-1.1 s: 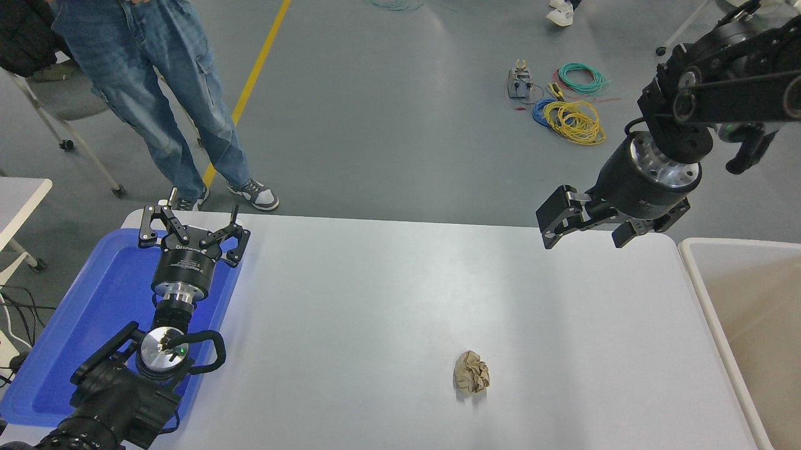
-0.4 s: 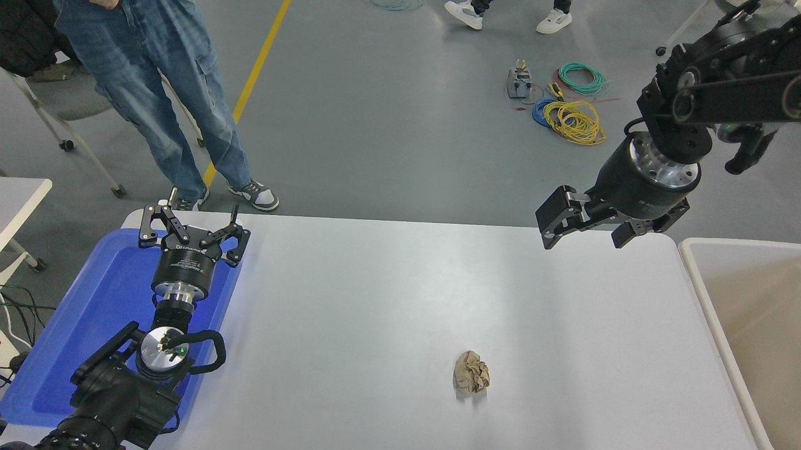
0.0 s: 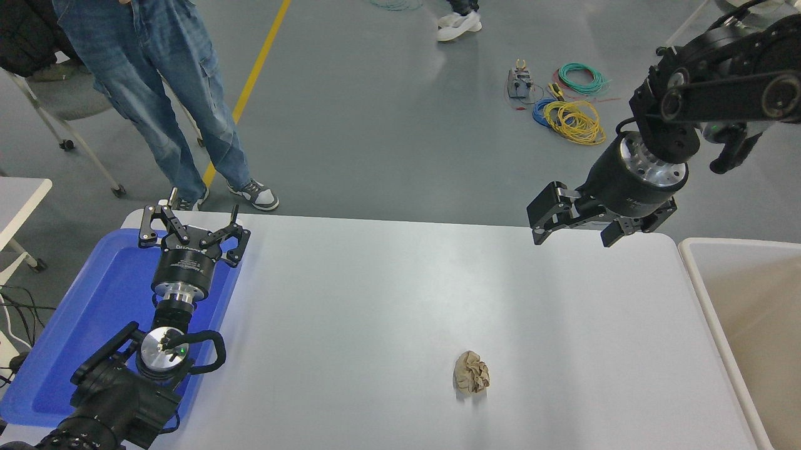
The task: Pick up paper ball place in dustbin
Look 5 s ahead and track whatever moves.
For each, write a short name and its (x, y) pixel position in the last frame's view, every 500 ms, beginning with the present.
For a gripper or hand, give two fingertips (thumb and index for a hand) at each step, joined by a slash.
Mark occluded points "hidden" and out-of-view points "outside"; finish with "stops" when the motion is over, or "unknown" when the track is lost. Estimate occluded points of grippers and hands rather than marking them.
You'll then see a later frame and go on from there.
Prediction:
crumpled brown paper ball: (472, 373) (472, 373) (472, 373) (472, 373) (472, 373) (472, 373) (472, 373) (472, 373) (472, 374) (468, 373) (473, 333)
human hand: (130, 0)/(124, 4) (131, 2)/(124, 12) (125, 1)/(118, 11) (119, 3)/(110, 15) (127, 4)/(118, 16) (139, 4)/(130, 18) outside outside (34, 1)/(43, 14) (41, 1)/(54, 9) (136, 12)/(130, 24)
robot's right gripper: (542, 238)/(605, 240) (536, 238)/(597, 241) (523, 255)/(581, 259) (503, 282)/(559, 284) (472, 314)/(523, 316) (454, 353)/(502, 356) (447, 361)/(493, 367) (455, 360)/(498, 365) (463, 369)/(491, 370) (469, 373)/(473, 372) (467, 334)/(472, 333)

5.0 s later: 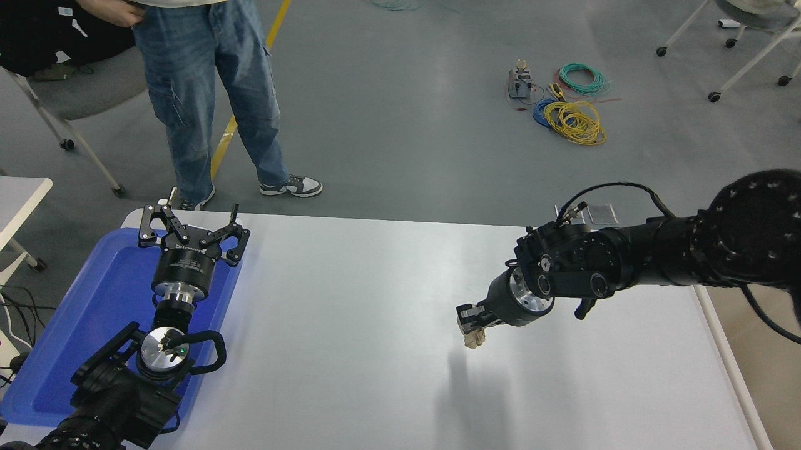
crumpled brown paper ball: (473, 330) (516, 247) (544, 194) (593, 190) (692, 186) hidden hidden hidden hidden hidden hidden
human hand: (143, 13)/(135, 25) (186, 17)/(181, 34) (183, 26)/(177, 44) (179, 30)/(173, 49) (177, 30)/(172, 49) (179, 30)/(174, 49) (190, 28)/(185, 47) (241, 24)/(235, 41) (330, 33)/(324, 50) (435, 59)/(428, 77) (556, 81)/(547, 101)
robot's right gripper: (469, 329)/(474, 328) (513, 251)/(517, 250) (542, 189)/(548, 189) (576, 189)/(582, 188) (737, 188)/(744, 189) outside outside outside (799, 310)/outside outside (789, 157)/(785, 206)

